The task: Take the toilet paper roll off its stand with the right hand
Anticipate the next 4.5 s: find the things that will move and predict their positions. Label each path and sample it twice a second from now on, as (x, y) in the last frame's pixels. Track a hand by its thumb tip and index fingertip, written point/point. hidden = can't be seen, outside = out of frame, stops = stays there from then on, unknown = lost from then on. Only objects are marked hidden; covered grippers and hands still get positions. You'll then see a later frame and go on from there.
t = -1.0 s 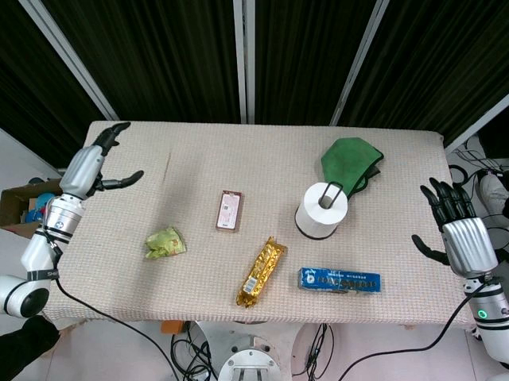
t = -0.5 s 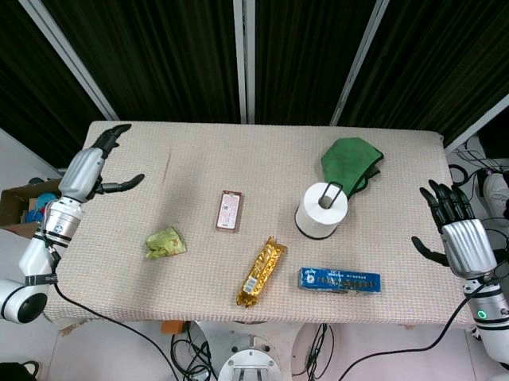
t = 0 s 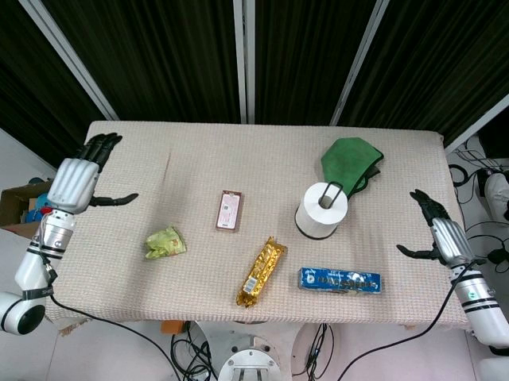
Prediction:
white toilet paper roll: (321, 210) (321, 210) (321, 210) (321, 210) (323, 204) (331, 190) (345, 174) (377, 193) (377, 219) (360, 235)
left hand: (138, 194)/(122, 137) (126, 232)/(112, 179) (126, 235)/(113, 182) (125, 234)/(112, 181) (127, 235)/(114, 182) (129, 236)/(117, 183) (131, 238)/(119, 183) (133, 239)/(122, 185) (135, 240)/(124, 187) (134, 242)/(122, 189)
right hand: (397, 245)/(410, 193) (357, 231)/(369, 182) (338, 231)/(345, 182) (330, 229)/(336, 184) (332, 221)/(338, 180) (343, 213)/(352, 165) (360, 208)/(376, 149) (391, 226)/(407, 170) (386, 240)/(395, 197) (371, 258)/(374, 211)

